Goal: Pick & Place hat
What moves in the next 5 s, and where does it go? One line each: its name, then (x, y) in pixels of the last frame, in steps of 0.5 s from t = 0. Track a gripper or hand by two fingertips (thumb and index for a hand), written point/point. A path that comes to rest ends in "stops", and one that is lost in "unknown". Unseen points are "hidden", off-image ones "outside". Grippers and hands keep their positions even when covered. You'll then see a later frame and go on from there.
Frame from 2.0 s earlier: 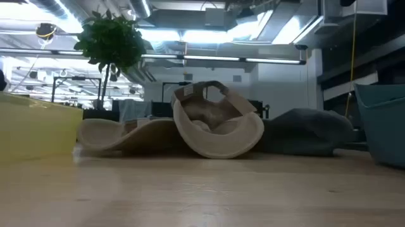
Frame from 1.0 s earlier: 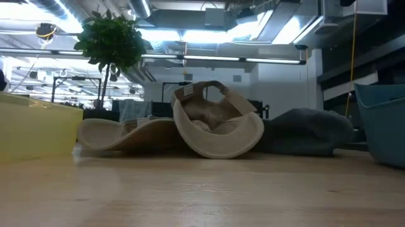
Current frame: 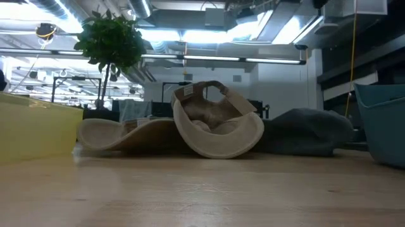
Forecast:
tan baseball cap: (216, 121) (216, 121) (216, 121) (216, 121) (216, 121) (216, 118) (215, 114) (200, 94) (182, 71) (177, 49) (175, 43)
right black robot hand: (320, 8)/(315, 3) (273, 15)/(267, 8) (238, 44)/(245, 31) (230, 72)/(234, 53) (230, 99)/(226, 75) (226, 99)/(220, 77) (221, 92)/(214, 75) (206, 62)/(201, 49) (189, 26)/(185, 18) (187, 11)/(184, 4) (189, 4)/(186, 0)
robot's right gripper: outside outside (233, 35)/(231, 38) (227, 74)/(229, 70) (231, 101)/(239, 96) (231, 109)/(234, 107) (224, 95)/(224, 95) (199, 61)/(199, 61) (176, 21)/(176, 21) outside outside

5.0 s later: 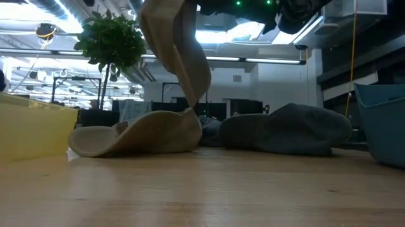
tan baseball cap: (175, 43) (174, 44) (167, 46) (160, 48) (153, 50) (143, 62) (128, 69) (116, 77) (130, 76) (152, 66) (156, 65)
right black robot hand: (189, 4)/(186, 0) (190, 6)/(187, 1) (186, 9)/(184, 4) (182, 13)/(180, 7) (178, 16)/(177, 9) (179, 41)/(182, 35) (179, 54)/(185, 49) (178, 47)/(181, 41) (176, 30)/(171, 21) (175, 28)/(171, 20) (177, 31)/(176, 24)
left black robot hand: outside (103, 35)/(135, 23) (107, 35)/(134, 21) (111, 34)/(132, 20) (115, 33)/(131, 18) (127, 39)/(136, 29) (125, 43)/(131, 34) (117, 49)/(122, 39) (125, 48)/(132, 39) (138, 39)/(149, 32) (132, 35)/(145, 28)
robot's left gripper: outside (142, 32)/(144, 13) (150, 42)/(153, 19) (156, 47)/(158, 30) (144, 38)/(145, 36) (135, 48)/(135, 47) (134, 45)/(133, 44) (119, 60)/(118, 61) (144, 54)/(144, 55) (159, 39)/(159, 40) (166, 34)/(166, 34)
robot's right gripper: outside outside outside outside (179, 14)/(180, 14) (177, 38)/(181, 40) (186, 60)/(191, 61) (180, 49)/(186, 51) (171, 26)/(176, 31) (169, 20)/(174, 25) (174, 32)/(178, 35)

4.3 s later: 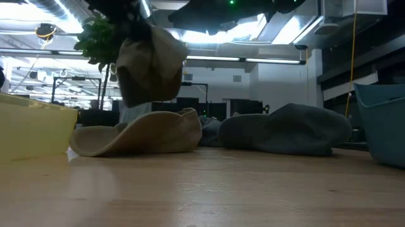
tan baseball cap: (151, 67) (154, 65) (158, 64) (163, 62) (176, 61) (185, 64) (182, 63) (179, 63) (177, 68) (160, 67) (150, 56)
right black robot hand: (175, 26)/(168, 18) (176, 30)/(174, 22) (178, 33)/(180, 27) (181, 35)/(184, 30) (186, 33)/(184, 27) (190, 35)/(186, 30) (190, 34)/(186, 28) (188, 34)/(185, 28) (187, 38)/(186, 32) (188, 46)/(187, 40) (190, 46)/(187, 39)
left black robot hand: (140, 40)/(151, 33) (135, 37)/(146, 30) (129, 33)/(142, 26) (125, 27)/(139, 22) (131, 12)/(144, 13) (142, 23)/(161, 25) (157, 33)/(170, 29) (155, 39)/(169, 25) (150, 47)/(166, 34) (136, 48)/(157, 37) (131, 38)/(152, 28)
robot's left gripper: (155, 41)/(155, 42) (165, 34)/(165, 35) (157, 42)/(156, 44) (142, 28)/(142, 31) (133, 13)/(140, 16) (153, 28)/(162, 30) (161, 36)/(172, 38) (167, 44)/(176, 47) (161, 50)/(165, 53) (156, 44)/(157, 45) (151, 29)/(151, 30)
robot's right gripper: (169, 21)/(174, 27) (170, 24)/(175, 29) (179, 37)/(179, 37) (194, 46)/(194, 46) (188, 37)/(188, 37) (190, 35)/(190, 35) (189, 35)/(189, 35) (186, 33)/(186, 33) (187, 36)/(187, 36) (187, 48)/(188, 48) (191, 49)/(190, 52)

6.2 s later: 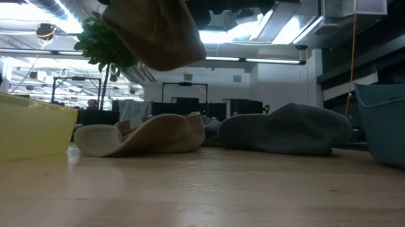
tan baseball cap: (156, 26) (167, 15) (170, 13) (176, 24) (197, 31) (251, 33) (312, 27) (342, 16) (357, 9) (401, 33) hidden
right black robot hand: (197, 28)/(189, 16) (200, 9)/(191, 3) (203, 8)/(193, 2) (203, 10)/(193, 2) (215, 6)/(205, 1) outside outside outside outside outside outside
left black robot hand: (142, 3)/(159, 1) outside outside outside outside (115, 16)/(130, 16) (117, 17)/(132, 18) (120, 15)/(135, 15) (121, 12)/(136, 13) stops
robot's left gripper: outside outside outside outside outside (131, 15)/(131, 19) (132, 22)/(132, 26) (136, 20)/(135, 22) (137, 19)/(136, 20) stops
robot's right gripper: outside/(170, 9) outside outside (175, 8)/(175, 8) (188, 13)/(188, 13) (229, 24)/(229, 25) (304, 9)/(304, 9) outside outside outside outside

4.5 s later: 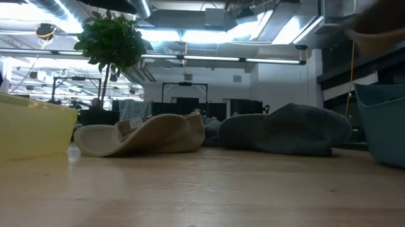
tan baseball cap: (401, 33) hidden (404, 107) hidden hidden hidden hidden hidden hidden hidden hidden
tan baseball cap: (142, 135) (142, 135) (142, 135) (142, 135) (142, 135) (142, 135) (142, 135) (142, 135) (141, 134) (140, 135) (143, 124)
right black robot hand: outside outside outside outside outside (240, 35)/(233, 27) (213, 91)/(207, 81) (180, 116)/(172, 110) (175, 115)/(169, 108) (173, 125)/(168, 114) (167, 124)/(167, 114)
robot's right gripper: outside outside outside outside (304, 19)/(317, 28) (234, 27)/(235, 30) (210, 100)/(205, 88) (183, 116)/(177, 106) (178, 115)/(173, 108) (174, 121)/(171, 116) (169, 125)/(168, 123)

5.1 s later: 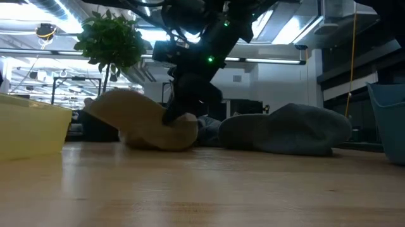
tan baseball cap: (144, 122) (164, 84) (189, 46) (184, 29) (174, 13) (173, 5) (174, 1) (173, 2) (171, 6) (165, 13) (160, 20)
right black robot hand: (165, 124)/(167, 113) (169, 65)/(170, 57) (182, 16)/(182, 8) (184, 8)/(184, 1) outside outside outside outside outside outside (189, 6)/(185, 1)
left black robot hand: (121, 9)/(137, 9) (119, 10)/(135, 10) (116, 13)/(132, 13) (112, 19)/(136, 17) (99, 27)/(142, 20) (108, 19)/(147, 11) (119, 11)/(149, 2) (119, 13)/(148, 3) (117, 14)/(147, 3) (107, 17)/(143, 5) (97, 20)/(139, 6)
robot's left gripper: (137, 15)/(133, 15) (138, 16)/(134, 20) (136, 10)/(131, 16) (141, 18)/(136, 31) (148, 11)/(145, 28) outside/(153, 10) outside outside outside (146, 10)/(146, 12) (141, 10)/(141, 11)
robot's right gripper: (166, 121)/(166, 120) (163, 52)/(164, 53) (187, 16)/(188, 16) outside outside outside outside outside outside outside outside/(201, 5)

